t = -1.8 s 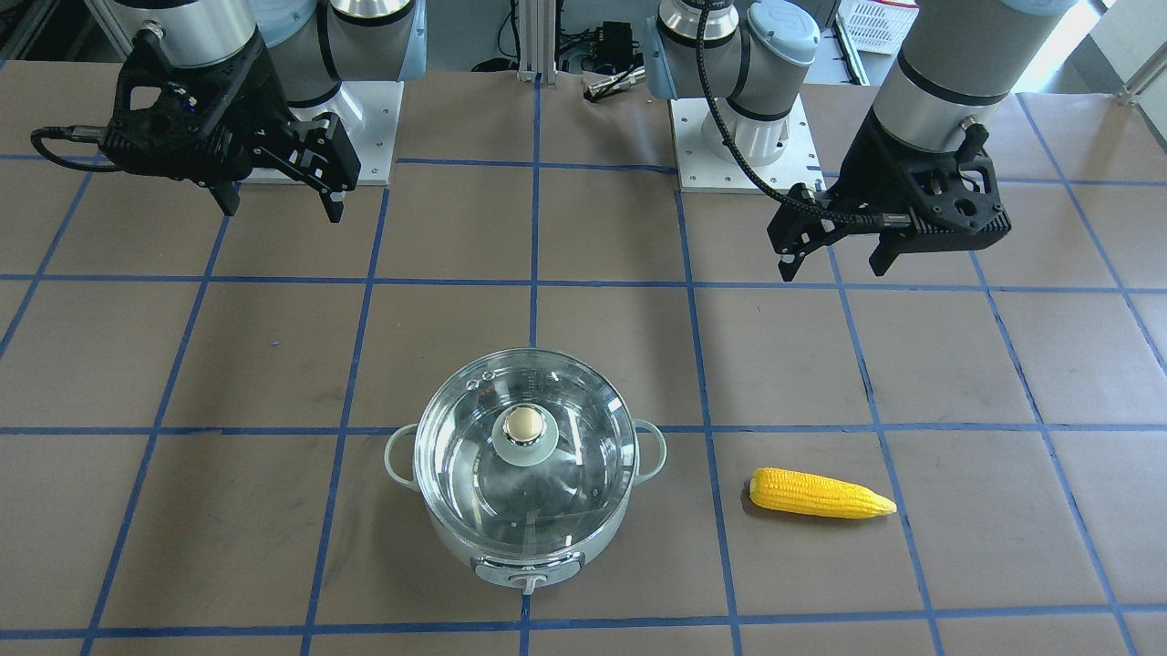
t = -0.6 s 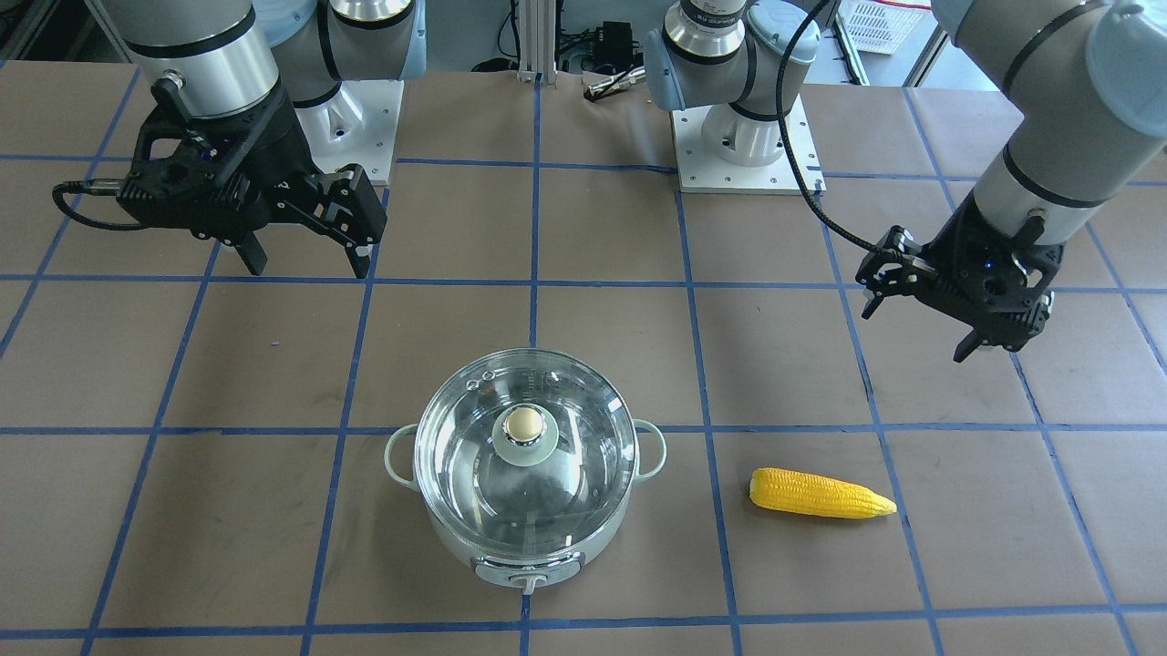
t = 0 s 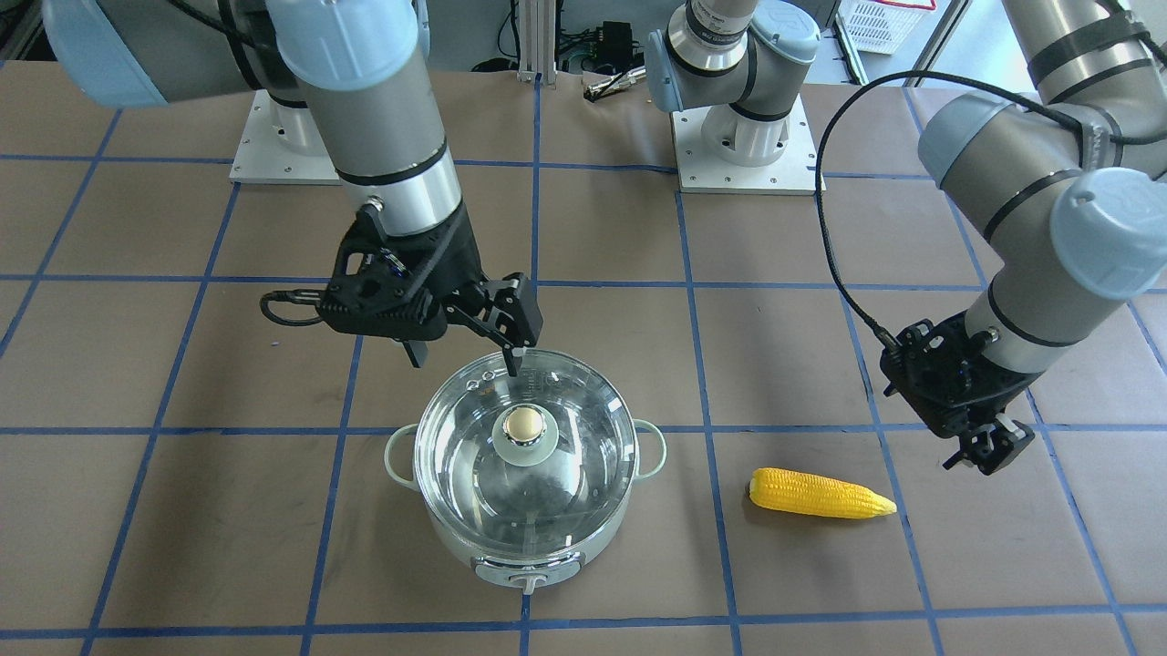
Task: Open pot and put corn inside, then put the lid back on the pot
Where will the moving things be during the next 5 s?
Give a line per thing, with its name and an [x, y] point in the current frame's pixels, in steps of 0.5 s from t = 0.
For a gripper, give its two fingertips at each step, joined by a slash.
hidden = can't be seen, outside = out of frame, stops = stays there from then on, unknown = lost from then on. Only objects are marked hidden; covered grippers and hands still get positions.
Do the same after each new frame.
glass pot lid: [525, 450] [525, 450] [525, 450] [525, 450] [525, 450] [525, 450] [525, 450] [501, 388] [475, 295] [393, 258] [286, 252]
yellow corn cob: [821, 494] [821, 494] [821, 494] [821, 494] [821, 494] [821, 494] [821, 491] [835, 460] [806, 409] [715, 396] [605, 406]
robot's left gripper: [950, 457]/[893, 392] [903, 491]/[869, 423] [881, 498]/[853, 430] [872, 514]/[848, 447] [861, 529]/[839, 461] [841, 517]/[822, 452] [846, 507]/[834, 464] [873, 479]/[863, 450] [856, 422]/[849, 397] [743, 394]/[739, 370] [641, 420]/[636, 397]
robot's right gripper: [508, 370]/[420, 361] [551, 442]/[471, 426] [562, 443]/[481, 430] [562, 438]/[481, 431] [563, 442]/[480, 440] [550, 445]/[492, 444] [544, 444]/[500, 443] [532, 396]/[485, 395] [499, 272]/[449, 271] [430, 236]/[378, 236] [300, 236]/[244, 235]

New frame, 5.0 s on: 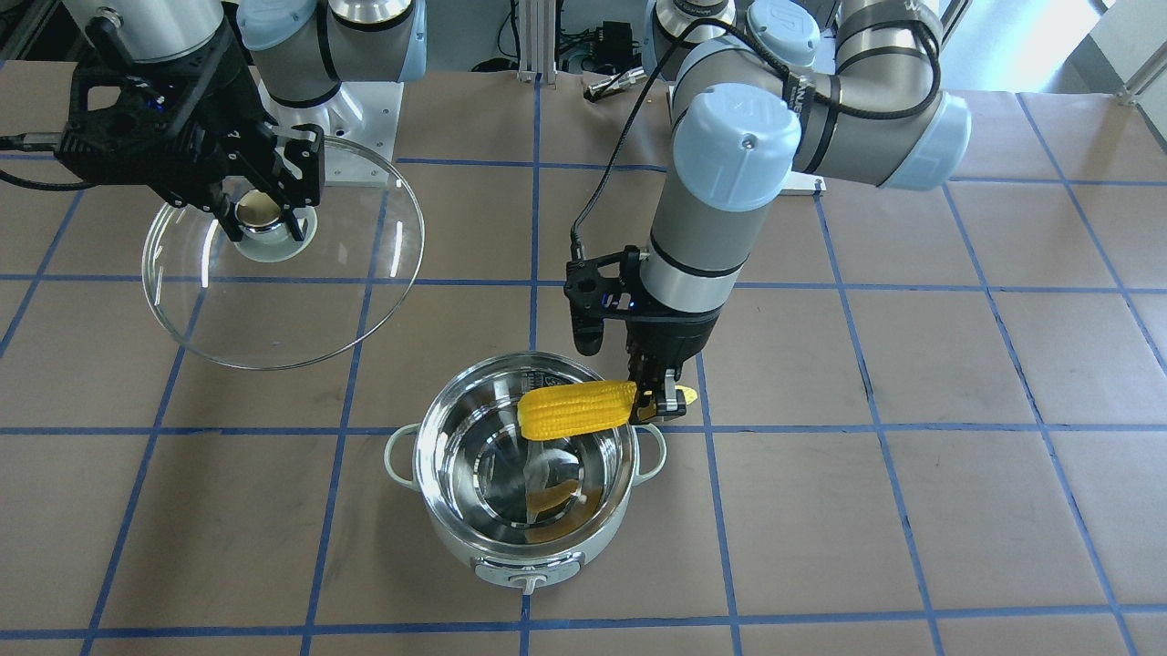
glass pot lid: [283, 251] [278, 251] [274, 250] [274, 250] [274, 249] [275, 249] [277, 248] [295, 272] [346, 316] [429, 370] [512, 424]
yellow corn cob: [602, 406] [562, 431] [523, 456] [527, 471] [529, 481] stops
robot's left gripper: [638, 422]/[633, 398] [577, 456]/[572, 432] [559, 468]/[555, 445] [579, 480]/[570, 434] [605, 431]/[588, 381] [713, 360]/[665, 315] [870, 310]/[778, 289] [907, 297]/[813, 288] [904, 298]/[813, 294] [899, 301]/[810, 301] [897, 303]/[808, 302]
robot's right gripper: [298, 236]/[242, 235] [285, 234]/[229, 234] [288, 233]/[232, 233] [288, 231]/[232, 232] [289, 232]/[233, 232] [290, 231]/[234, 232] [292, 232]/[237, 232] [296, 239]/[240, 239] [382, 314]/[328, 313] [504, 384]/[455, 379] [548, 428]/[502, 421]

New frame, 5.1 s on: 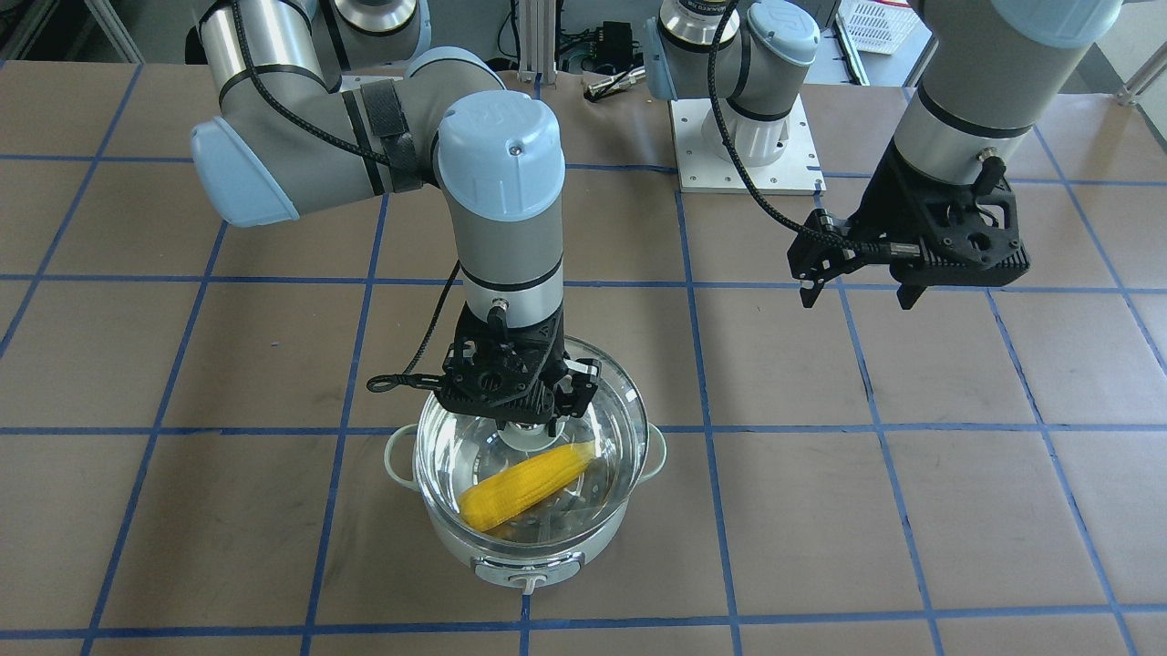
robot's right gripper: [549, 432]/[504, 425] [549, 440]/[506, 434] [548, 444]/[505, 438] [540, 446]/[497, 440] [543, 450]/[500, 444] [544, 451]/[500, 446] [559, 447]/[479, 437] [553, 434]/[468, 423] [521, 328]/[428, 322] [437, 244]/[336, 242] [309, 245]/[200, 246]

